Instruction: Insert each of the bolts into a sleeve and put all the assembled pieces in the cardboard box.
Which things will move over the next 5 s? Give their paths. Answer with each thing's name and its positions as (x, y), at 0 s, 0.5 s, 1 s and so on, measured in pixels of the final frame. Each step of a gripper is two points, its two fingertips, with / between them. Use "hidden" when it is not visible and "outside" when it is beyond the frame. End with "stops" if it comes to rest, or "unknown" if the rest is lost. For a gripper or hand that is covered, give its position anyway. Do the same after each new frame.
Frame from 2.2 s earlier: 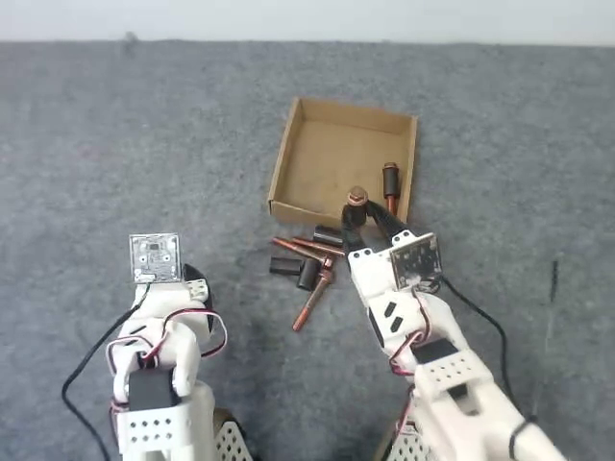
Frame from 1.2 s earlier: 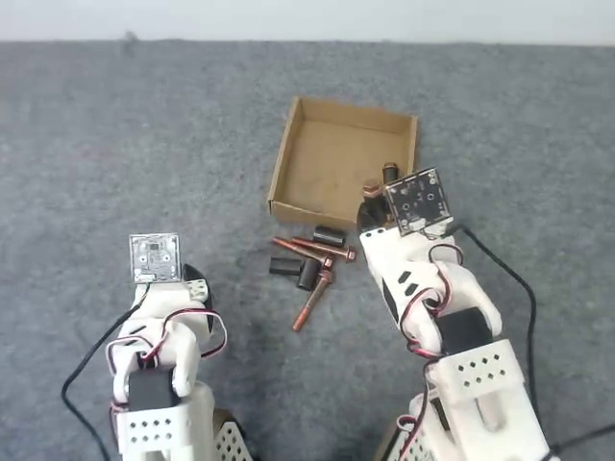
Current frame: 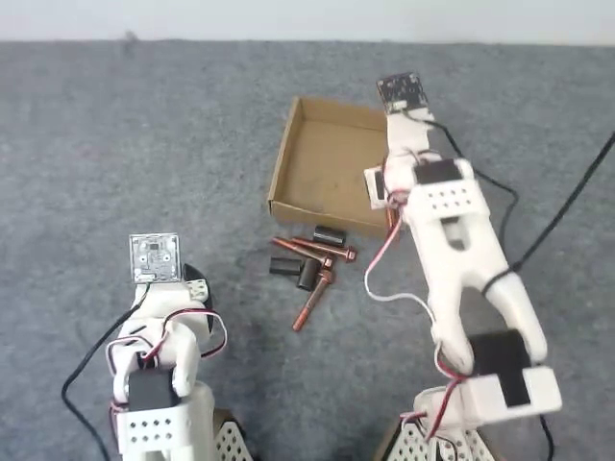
right gripper: (381, 188)/(399, 185) (374, 188)/(391, 185) (367, 187)/(384, 185) (359, 186)/(377, 185) (360, 184)/(384, 183) (365, 187)/(391, 184) (335, 224)/(360, 218) (306, 254)/(330, 247) (297, 266)/(322, 259) (294, 271)/(321, 267) (296, 274)/(322, 273)

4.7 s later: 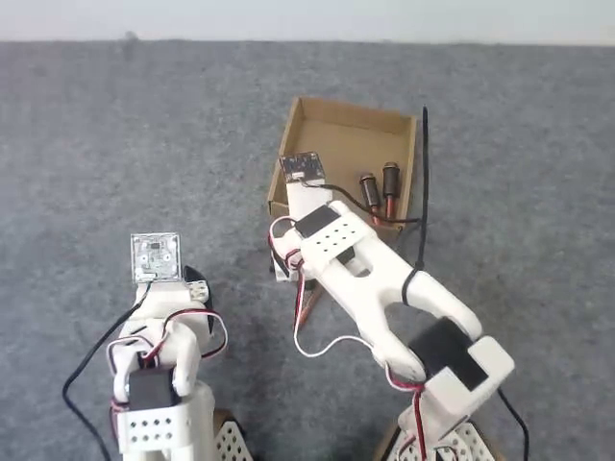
left gripper: (177, 273)/(187, 270) (177, 273)/(187, 270) (177, 273)/(187, 270) (177, 273)/(187, 270) (177, 273)/(187, 270) (178, 273)/(188, 270) (178, 273)/(189, 270) (183, 269)/(194, 267) (194, 259)/(205, 258) (190, 245)/(203, 244) (242, 259)/(258, 266)
right gripper: (294, 272)/(321, 269) (297, 275)/(322, 276) (303, 277)/(321, 279) (306, 275)/(324, 277) (308, 274)/(327, 276) (376, 287)/(394, 291) (444, 301)/(461, 306) (486, 310)/(502, 316) stops

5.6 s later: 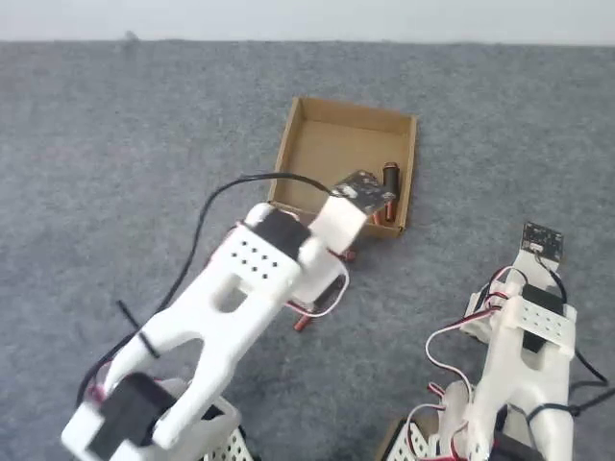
copper bolt: (318, 303) (318, 303) (318, 303) (318, 303) (318, 303) (317, 302) (316, 300) (303, 285) (275, 255) (236, 224) (190, 240)
left gripper: (304, 276)/(325, 292) (313, 284)/(345, 313) (312, 280)/(342, 306) (313, 281)/(335, 299) (316, 284)/(332, 297) (318, 286)/(332, 296) (319, 285)/(330, 293) (306, 268)/(318, 275) (277, 235)/(290, 241) (236, 206)/(250, 208) (184, 225)/(198, 221)
right gripper: (485, 314)/(502, 320) (485, 314)/(502, 320) (485, 314)/(502, 320) (485, 314)/(502, 320) (485, 314)/(502, 320) (485, 314)/(502, 320) (485, 314)/(502, 320) (485, 314)/(502, 320) (484, 315)/(501, 320) (482, 317)/(499, 321) (473, 296)/(491, 300)

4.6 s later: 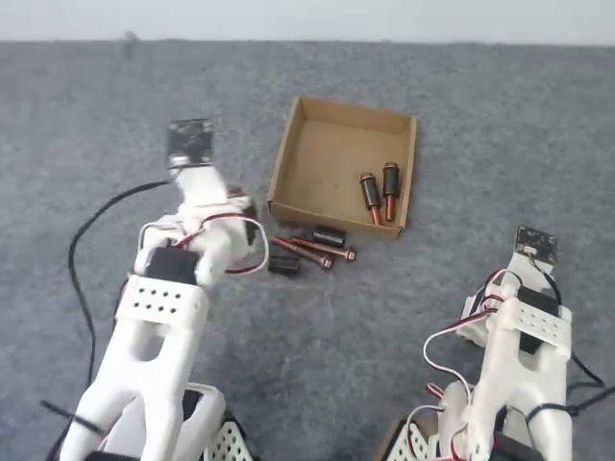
black sleeve: hidden hidden (446, 205) (417, 165) (409, 160) (408, 159) (395, 155) (367, 168) (341, 210) (327, 236) (331, 238)
copper bolt: (229, 218) (180, 245) (169, 246) (170, 248) (171, 250) (171, 250) (171, 250) (170, 249) (169, 246) (170, 241) (176, 230)
left gripper: (228, 200)/(242, 202) (173, 231)/(187, 226) (164, 233)/(178, 227) (165, 236)/(178, 230) (165, 237)/(179, 231) (165, 237)/(179, 231) (165, 237)/(179, 231) (164, 236)/(178, 231) (163, 234)/(177, 228) (163, 229)/(177, 223) (168, 220)/(182, 214)
right gripper: (481, 317)/(499, 322) (471, 291)/(489, 295) (436, 208)/(456, 207) (405, 169)/(428, 167) (398, 164)/(420, 161) (397, 162)/(419, 160) (383, 157)/(406, 155) (356, 169)/(379, 167) (332, 211)/(353, 208) (318, 238)/(338, 234) (322, 241)/(341, 236)

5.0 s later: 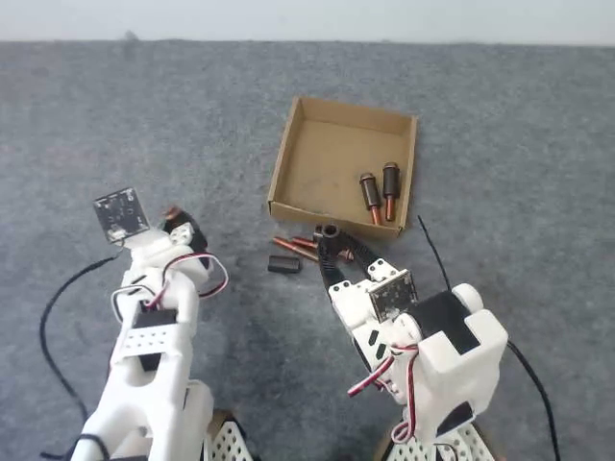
copper bolt: (176, 230) (225, 168) (283, 162) (324, 172) (324, 184) (319, 189) (318, 192) (320, 194) (323, 195) (323, 192) (318, 193)
left gripper: (168, 220)/(182, 214) (219, 162)/(233, 159) (278, 157)/(293, 156) (319, 166)/(335, 167) (319, 180)/(334, 181) (311, 185)/(327, 186) (311, 189)/(326, 190) (312, 191)/(327, 192) (315, 192)/(331, 193) (315, 188)/(331, 189) (311, 190)/(326, 191)

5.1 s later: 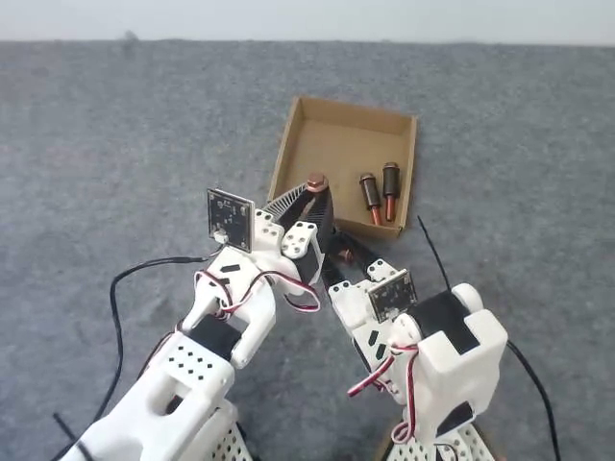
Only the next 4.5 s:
copper bolt: (317, 194) (317, 194) (319, 195) (317, 202) (321, 212) (324, 222) (327, 229) (326, 229) (326, 228) (323, 222)
left gripper: (309, 191)/(325, 191) (308, 191)/(324, 191) (310, 192)/(326, 192) (308, 199)/(324, 200) (312, 208)/(327, 210) (315, 217)/(331, 220) (318, 224)/(334, 227) (317, 223)/(338, 225) (316, 222)/(342, 223) (308, 213)/(334, 217)

